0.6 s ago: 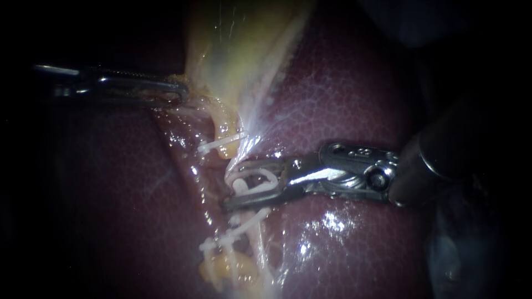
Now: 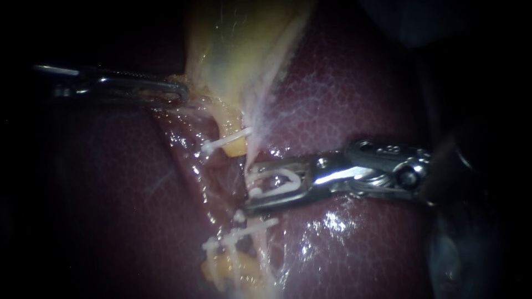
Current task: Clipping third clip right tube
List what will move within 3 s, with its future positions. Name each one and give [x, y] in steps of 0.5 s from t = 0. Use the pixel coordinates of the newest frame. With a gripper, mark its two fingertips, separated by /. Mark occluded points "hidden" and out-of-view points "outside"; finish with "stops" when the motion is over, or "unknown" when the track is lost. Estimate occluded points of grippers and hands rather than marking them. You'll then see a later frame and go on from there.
white surgical clip: [275, 183] [282, 176] [289, 170] [266, 175] [258, 164] [259, 153] [259, 149]
right gripper: [250, 170]/[244, 207] [257, 164]/[253, 199] [264, 159]/[261, 191] [243, 164]/[241, 196] [230, 155]/[234, 184] [228, 151]/[234, 169] [226, 152]/[229, 163]

